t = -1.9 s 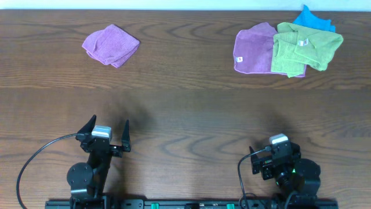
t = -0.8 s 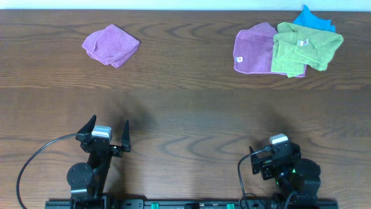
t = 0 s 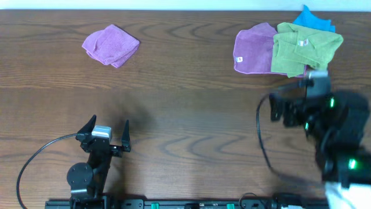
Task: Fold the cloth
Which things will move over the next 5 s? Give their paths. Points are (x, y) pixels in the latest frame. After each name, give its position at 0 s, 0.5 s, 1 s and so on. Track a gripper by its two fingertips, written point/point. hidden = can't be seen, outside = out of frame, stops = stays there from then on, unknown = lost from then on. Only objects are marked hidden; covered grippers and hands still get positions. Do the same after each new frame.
green cloth with white tag: (297, 53) (297, 53) (297, 53) (297, 53) (297, 53) (297, 53) (296, 53) (250, 69) (190, 108) (177, 118) (184, 102)
robot's right gripper: (271, 89)/(305, 86) (277, 38)/(310, 39) (299, 25)/(331, 29) (291, 38)/(318, 42) (292, 42)/(308, 45) (300, 46)/(300, 46) (307, 33)/(307, 33) (257, 45)/(257, 45) (186, 87)/(186, 87) (168, 82)/(168, 82) (217, 39)/(219, 38)

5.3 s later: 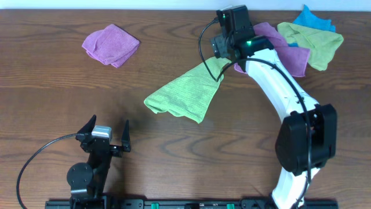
green cloth with white tag: (188, 92) (188, 92) (188, 92) (188, 92) (188, 92) (188, 91) (187, 93) (188, 95) (198, 101) (211, 109) (211, 110)
robot's left gripper: (96, 116)/(127, 121) (96, 116)/(127, 121) (96, 116)/(127, 121) (96, 116)/(127, 121) (96, 116)/(127, 121) (96, 116)/(127, 121) (96, 116)/(127, 121) (99, 118)/(127, 119) (115, 120)/(137, 123) (134, 128)/(148, 132) (156, 156)/(167, 146)
robot's right gripper: (218, 43)/(241, 34) (198, 84)/(219, 76) (195, 111)/(211, 110) (187, 118)/(203, 117) (188, 117)/(202, 115) (193, 118)/(193, 118) (197, 100)/(197, 100) (192, 81)/(192, 81) (230, 104)/(230, 104) (241, 127)/(241, 127) (240, 126)/(240, 126)

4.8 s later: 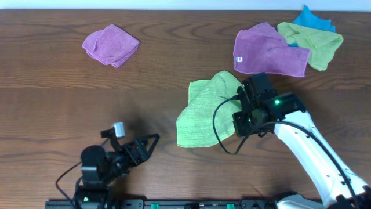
green cloth with white tag: (211, 110) (211, 110) (211, 110) (211, 110) (211, 110) (211, 108) (211, 96) (200, 60) (187, 45) (192, 71) (191, 91)
robot's left gripper: (148, 142)/(159, 137) (160, 145)/(172, 135) (159, 141)/(174, 125) (170, 142)/(184, 125) (182, 140)/(193, 126) (185, 137)/(185, 136) (185, 100)/(185, 100) (172, 45)/(172, 44) (152, 41)/(152, 41) (155, 83)/(156, 82) (159, 110)/(159, 110)
robot's right gripper: (241, 127)/(241, 127) (240, 125)/(240, 125) (240, 125)/(240, 125) (239, 124)/(239, 124) (239, 124)/(239, 124) (239, 124)/(239, 124) (232, 99)/(232, 99) (228, 62)/(228, 62) (230, 44)/(230, 44) (233, 77)/(233, 77) (232, 101)/(232, 101)

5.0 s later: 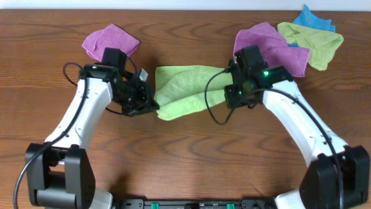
green cloth with white tag: (191, 91) (192, 111) (191, 105) (190, 98) (188, 95) (188, 95) (188, 95) (188, 95) (185, 95) (182, 95) (179, 95)
robot's left gripper: (159, 110)/(159, 110) (159, 141)/(160, 140) (163, 124)/(163, 124) (156, 105)/(157, 105) (154, 99)/(155, 99) (141, 101)/(161, 91) (157, 90)/(159, 89) (165, 95)/(166, 95) (164, 95)/(164, 95) (163, 95)/(163, 94) (161, 94)/(162, 93)
robot's right gripper: (232, 101)/(232, 101) (234, 130)/(234, 130) (228, 104)/(228, 104) (222, 89)/(222, 89) (219, 86)/(219, 86) (212, 86)/(227, 83) (226, 95)/(243, 99) (224, 94)/(240, 99) (221, 89)/(234, 93) (223, 84)/(223, 84) (197, 84)/(197, 84)

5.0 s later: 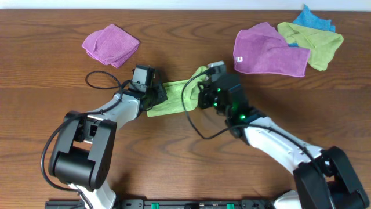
green cloth with white tag: (179, 95) (168, 98) (164, 100) (163, 100) (163, 100) (163, 100) (163, 100) (163, 100) (164, 100) (165, 99) (170, 93)
robot's left gripper: (161, 94)/(162, 93) (155, 89)/(156, 89) (138, 84)/(139, 84) (132, 85)/(133, 85) (132, 85)/(133, 85) (107, 88)/(129, 78) (117, 102)/(137, 87) (137, 117)/(152, 101) (143, 119)/(158, 103) (148, 109)/(154, 101) (154, 99)/(154, 99)
robot's right gripper: (197, 84)/(197, 84) (180, 93)/(180, 93) (165, 95)/(165, 95) (154, 101)/(154, 101) (141, 109)/(153, 101) (145, 108)/(167, 96) (209, 99)/(238, 94) (240, 120)/(270, 118) (238, 126)/(267, 123) stops

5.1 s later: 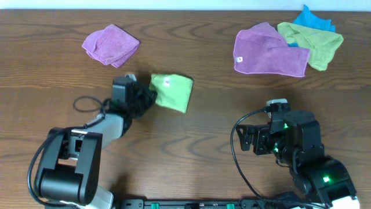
green cloth with white tag: (172, 92) (146, 44) (130, 23) (127, 20) (124, 31) (118, 40) (115, 43) stops
robot's left gripper: (155, 90)/(155, 90) (134, 30)/(135, 30) (124, 26)/(124, 25) (120, 20)/(121, 20) (111, 36)/(111, 35) (98, 50)/(101, 46) (91, 56)/(106, 40) (80, 44)/(99, 26) (78, 30)/(98, 12) (76, 25)/(105, 17) (63, 51)/(102, 51)

